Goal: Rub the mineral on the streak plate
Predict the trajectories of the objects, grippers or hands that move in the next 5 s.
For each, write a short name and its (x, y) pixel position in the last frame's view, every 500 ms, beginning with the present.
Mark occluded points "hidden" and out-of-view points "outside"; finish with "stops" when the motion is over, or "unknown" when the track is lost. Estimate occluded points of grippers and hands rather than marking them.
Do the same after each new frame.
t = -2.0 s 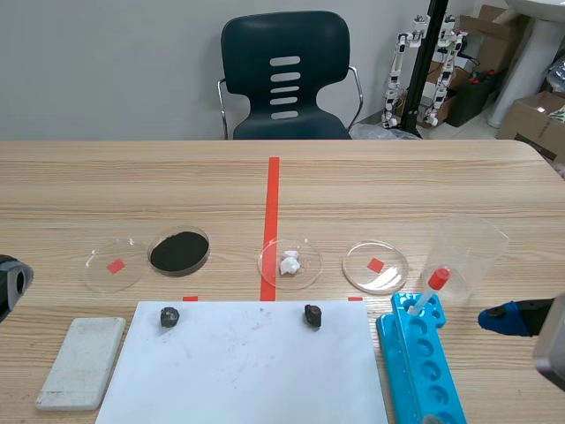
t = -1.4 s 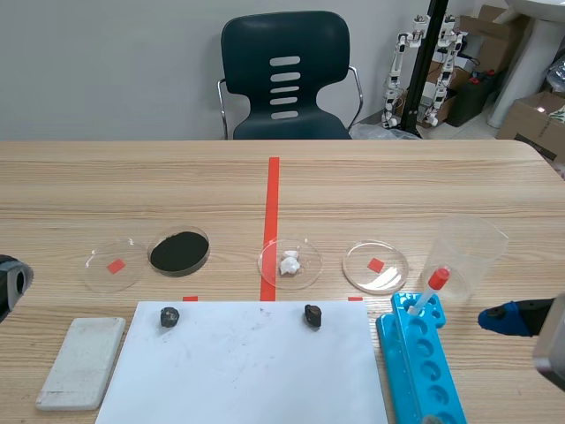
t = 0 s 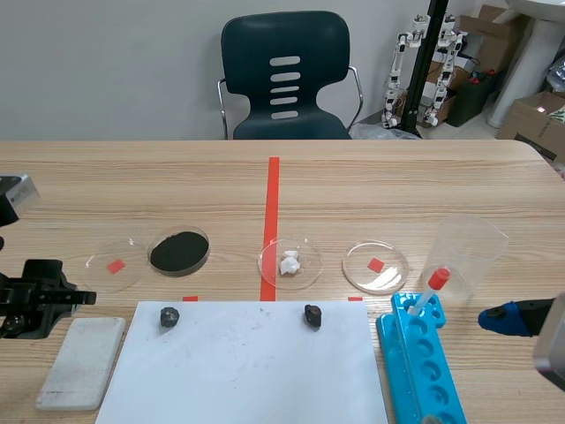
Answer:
dark mineral sample: hidden hidden (89, 331) (88, 329) (96, 329) (110, 331) (98, 330) (107, 329) hidden (109, 329) (97, 328)
robot's left gripper: (65, 301) (85, 320) (90, 329) (90, 328) (109, 329) (113, 329) (79, 330) (116, 327) (71, 327) (103, 326) (97, 326)

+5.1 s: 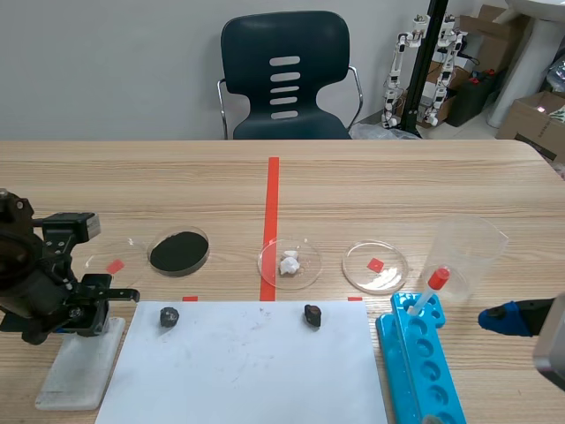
dark mineral sample: (94, 328) (85, 328) (82, 328) hidden hidden hidden hidden (126, 273) stops
robot's left gripper: (92, 326) (87, 327) (108, 326) (36, 327) (19, 316) (49, 294) (93, 280) (131, 285) (132, 280) stops

